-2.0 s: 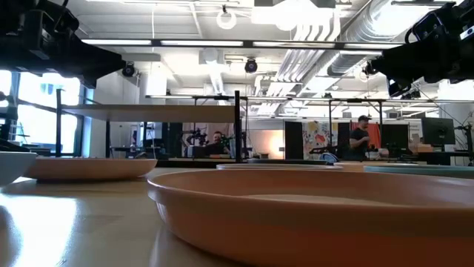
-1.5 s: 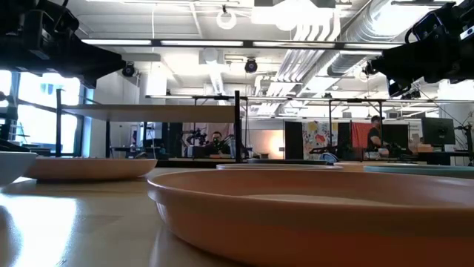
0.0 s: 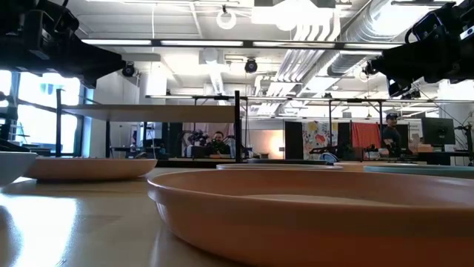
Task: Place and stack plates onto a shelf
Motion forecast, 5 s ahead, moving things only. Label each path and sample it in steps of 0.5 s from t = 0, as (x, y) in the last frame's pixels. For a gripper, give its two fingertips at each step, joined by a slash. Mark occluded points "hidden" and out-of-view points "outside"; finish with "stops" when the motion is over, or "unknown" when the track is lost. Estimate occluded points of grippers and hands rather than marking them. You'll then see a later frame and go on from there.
robot's left gripper: (125, 63)/(121, 59) (125, 63)/(121, 59) (125, 64)/(122, 59) (128, 58)/(127, 51) (124, 37)/(123, 28) (109, 23)/(109, 14) outside outside outside (155, 7)/(158, 3) (164, 31)/(169, 28)
robot's right gripper: (382, 56)/(373, 64) (382, 56)/(373, 64) (382, 56)/(373, 64) (382, 56)/(373, 64) (371, 47)/(365, 57) (374, 16)/(371, 27) outside (348, 4)/(350, 9) (324, 43)/(324, 47) (307, 102)/(306, 102) (300, 148)/(297, 145)

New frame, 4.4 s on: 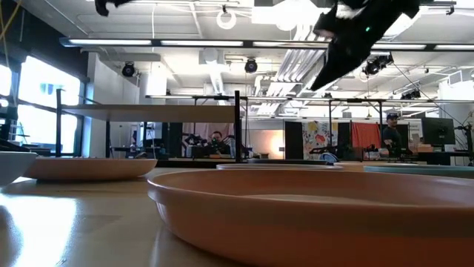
dark round plate: (286, 164) (286, 164) (286, 164) (286, 164) (289, 161) (297, 144) (304, 127) (300, 91) (284, 62) (254, 43) (222, 30)
robot's left gripper: outside (163, 29)/(168, 25) (166, 34)/(171, 31) (166, 34)/(171, 31) (166, 35)/(170, 32) (166, 35)/(170, 32) (166, 33)/(171, 28) (164, 6)/outside (163, 10)/(168, 5) (162, 32)/(167, 27) (165, 27)/(170, 21)
robot's right gripper: (311, 92)/(310, 93) (301, 142)/(298, 140) (301, 165)/(298, 162) (302, 174)/(299, 171) (300, 171)/(300, 171) (295, 147)/(295, 147) (303, 126)/(303, 126) (296, 89)/(296, 89) (277, 55)/(277, 55) (248, 36)/(248, 36) outside

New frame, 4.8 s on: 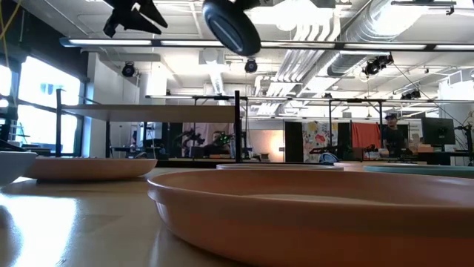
dark round plate: (231, 26) (208, 35) (199, 67) (197, 86) (197, 92) (196, 95) (194, 99) stops
robot's left gripper: (162, 32)/(167, 27) (166, 24)/(171, 19) (166, 25)/(170, 20) (166, 25)/(171, 20) (165, 26)/(170, 21) (165, 27)/(170, 21) (165, 27)/(170, 21) (163, 32)/(168, 27) (164, 37)/(167, 31) (129, 43)/(129, 33) (90, 57)/(81, 46)
robot's right gripper: (229, 12)/(229, 12) (203, 23)/(203, 23) (196, 67)/(196, 67) (201, 80)/(201, 80) (203, 89)/(203, 89) (204, 90)/(204, 89) (205, 90)/(204, 90) (208, 80)/(207, 79) (249, 42)/(249, 43) (271, 47)/(270, 49) (263, 44)/(264, 48)

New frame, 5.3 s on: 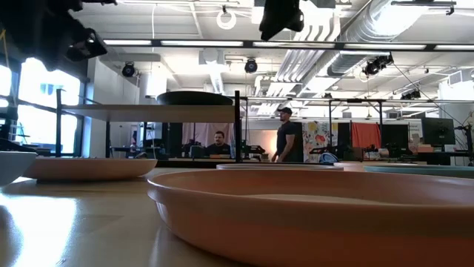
blue plate: (9, 168) (9, 168) (10, 168) (11, 168) (8, 167) (15, 100) (91, 67) (168, 63) (193, 67) (202, 60) (205, 58)
robot's left gripper: (47, 71)/(28, 59) outside outside outside outside (1, 120)/(1, 120) (101, 71)/(101, 71) (145, 65)/(145, 65) (158, 67)/(158, 67) (168, 53)/(168, 53) (168, 55)/(168, 55)
robot's right gripper: (263, 32)/(264, 38) (264, 2)/(266, 14) outside/(264, 0) outside outside outside (252, 7)/(256, 15) (229, 12)/(235, 16) (227, 22)/(232, 26) (231, 33)/(236, 36) (234, 39)/(235, 39)

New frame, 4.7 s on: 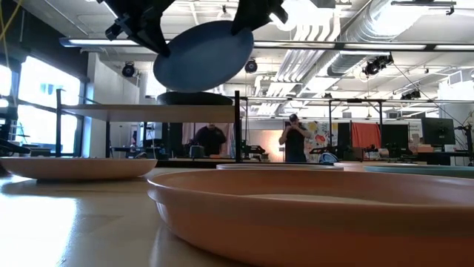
blue plate: (204, 57) (206, 59) (208, 56) (214, 60) (209, 45) (205, 45) (202, 51) (200, 64) (197, 77) (195, 87) (194, 91)
robot's left gripper: (168, 54)/(168, 54) (168, 56)/(170, 56) (182, 55)/(187, 51) (171, 31)/(176, 26) (163, 19)/(168, 13) (165, 21)/(169, 15) (167, 15)/(171, 9) (166, 18)/(170, 12) stops
robot's right gripper: (232, 35)/(235, 37) (235, 41)/(235, 41) (236, 45)/(236, 45) (240, 52)/(240, 52) (230, 45)/(230, 45) (238, 41)/(238, 41) (227, 62)/(227, 62) (231, 74)/(231, 74) (226, 86)/(226, 86) (225, 90)/(225, 90) (225, 92)/(225, 92)

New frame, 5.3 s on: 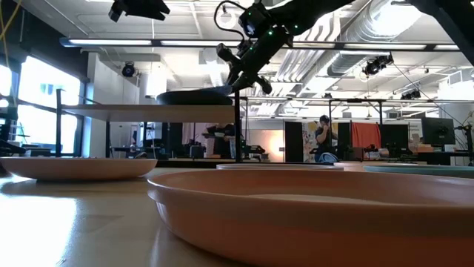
robot's left gripper: (165, 18)/(169, 13) (165, 18)/(169, 13) (165, 19)/(169, 14) (165, 20)/(168, 15) (162, 22)/(166, 18) (160, 22)/(165, 19) (158, 25)/(163, 21) stops
robot's right gripper: (223, 91)/(225, 93) (224, 91)/(228, 94) (223, 84)/(227, 87) (255, 73)/(258, 76) (312, 124)/(314, 126) (346, 153)/(348, 153) (341, 151)/(343, 152) (349, 152)/(351, 151) (376, 134)/(376, 135) (401, 114)/(395, 118) (442, 110)/(429, 116)

